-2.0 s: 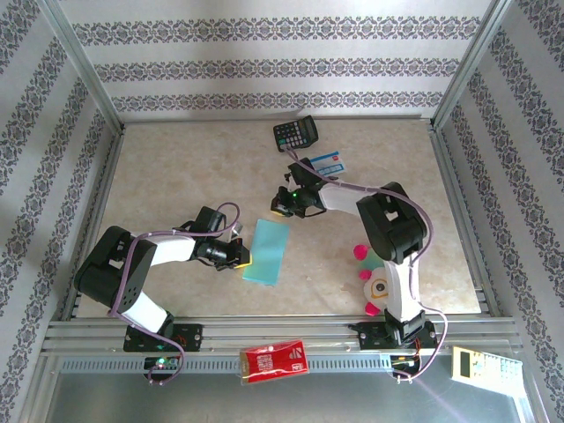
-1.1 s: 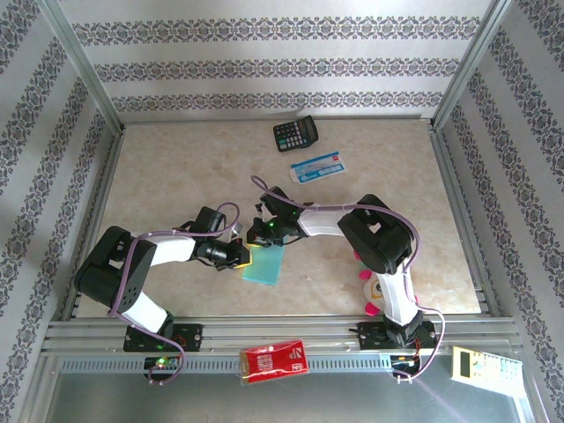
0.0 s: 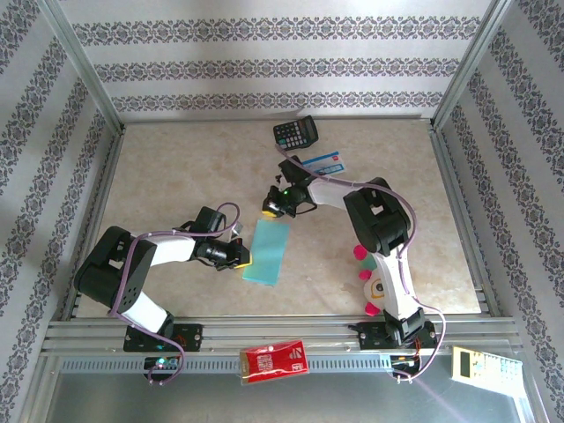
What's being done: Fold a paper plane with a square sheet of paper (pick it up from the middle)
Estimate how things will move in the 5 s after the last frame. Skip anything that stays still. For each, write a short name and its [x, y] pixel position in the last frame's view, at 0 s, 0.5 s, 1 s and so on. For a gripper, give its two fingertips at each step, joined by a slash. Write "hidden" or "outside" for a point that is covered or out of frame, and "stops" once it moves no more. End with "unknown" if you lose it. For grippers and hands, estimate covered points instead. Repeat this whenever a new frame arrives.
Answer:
robot's left gripper: [251, 264]/[251, 264] [250, 270]/[254, 269] [241, 251]/[242, 250] [243, 254]/[243, 254] [256, 245]/[257, 245] [258, 250]/[258, 250] [259, 257]/[260, 257] [258, 268]/[258, 267] [258, 276]/[259, 276] [257, 287]/[257, 287] [253, 269]/[256, 268]
robot's right gripper: [265, 212]/[265, 212] [277, 213]/[277, 213] [250, 233]/[251, 233] [252, 234]/[252, 235] [253, 232]/[253, 232] [253, 232]/[253, 232] [253, 232]/[254, 232] [254, 232]/[254, 232] [254, 232]/[254, 232] [254, 232]/[254, 232] [254, 226]/[257, 226]

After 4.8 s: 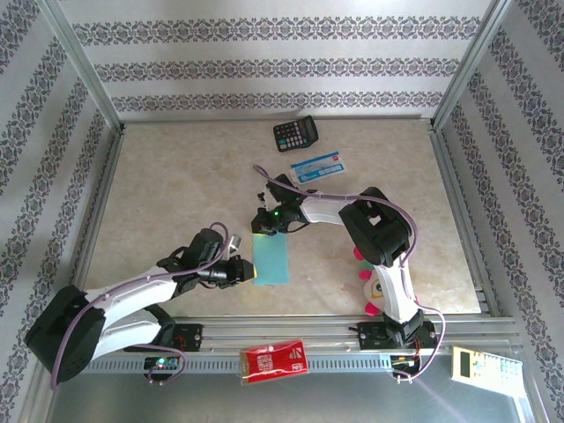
robot's left gripper: [254, 276]/[257, 275] [262, 248]/[262, 247] stops
robot's right gripper: [253, 232]/[254, 232] [286, 226]/[294, 227] [287, 261]/[298, 262] [276, 271]/[288, 272] [276, 270]/[288, 271] [272, 267]/[285, 268] [271, 264]/[284, 265] [272, 265]/[286, 266] [272, 264]/[286, 265] [273, 257]/[287, 258] [277, 248]/[286, 250]

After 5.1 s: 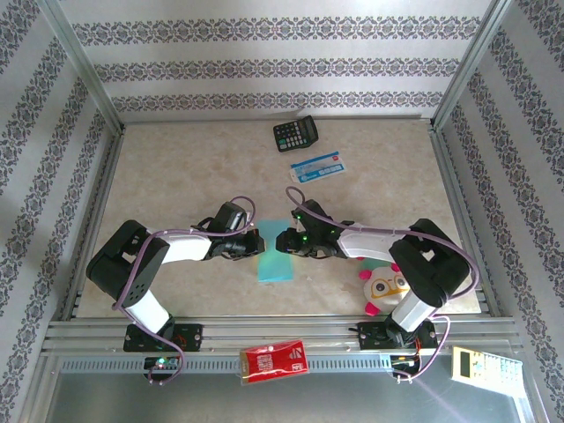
robot's left gripper: [264, 250]/[265, 249] [263, 249]/[267, 248] [269, 254]/[281, 261] [273, 267]/[287, 282] [281, 266]/[283, 269] [283, 267]/[284, 268] [285, 273]/[286, 274] [282, 271]/[282, 272] [274, 266]/[275, 266] stops
robot's right gripper: [278, 246]/[286, 248] [283, 245]/[283, 246] [285, 247]/[285, 247] [286, 246]/[286, 247] [285, 246]/[285, 246] [287, 244]/[291, 247] [288, 230]/[294, 234] [284, 235]/[288, 237] stops

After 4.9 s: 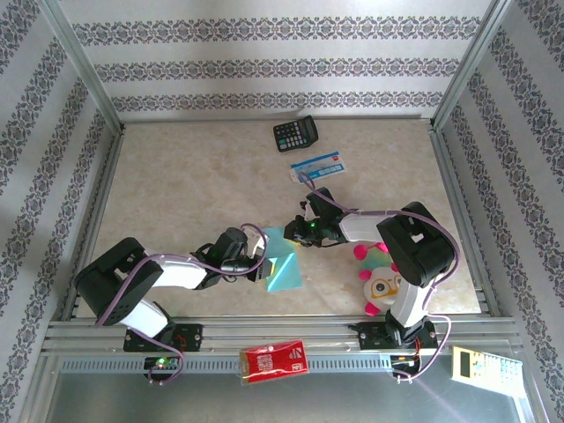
robot's right gripper: [285, 237]/[289, 240] [285, 238]/[289, 240] [285, 238]/[289, 240] [284, 238]/[289, 240] [284, 237]/[289, 240] [284, 237]/[288, 240] [284, 237]/[288, 240] [282, 234]/[287, 237] [288, 236]/[293, 239] [278, 272]/[281, 273] [264, 282]/[265, 282]

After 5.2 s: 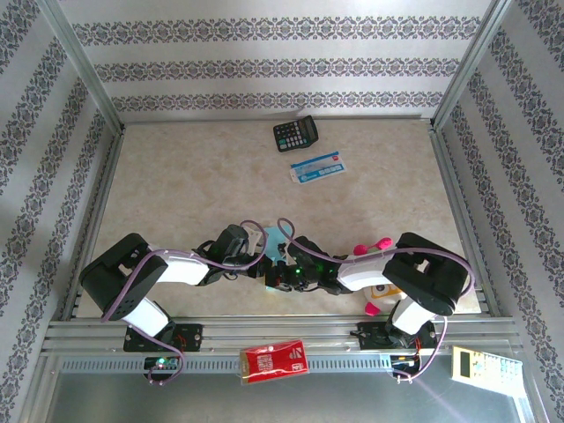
robot's right gripper: [264, 283]/[264, 283] [265, 285]/[265, 285] [267, 281]/[267, 281] [268, 284]/[268, 284] [272, 283]/[272, 283] [270, 286]/[270, 286] [271, 285]/[271, 285] [274, 275]/[274, 275] [278, 274]/[278, 274] [281, 263]/[281, 263] [283, 265]/[283, 265]

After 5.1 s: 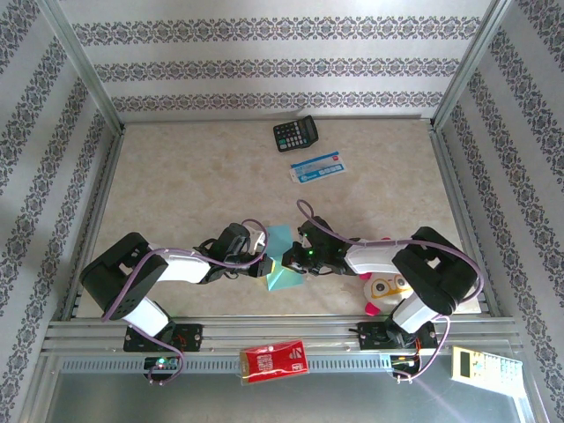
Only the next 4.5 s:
robot's left gripper: [273, 267]/[273, 267] [273, 267]/[273, 267] [273, 267]/[273, 267] [273, 267]/[273, 267] [268, 266]/[270, 266] [268, 270]/[268, 270] [277, 278]/[278, 279] [276, 282]/[276, 282] [274, 284]/[274, 284] [271, 287]/[271, 287]

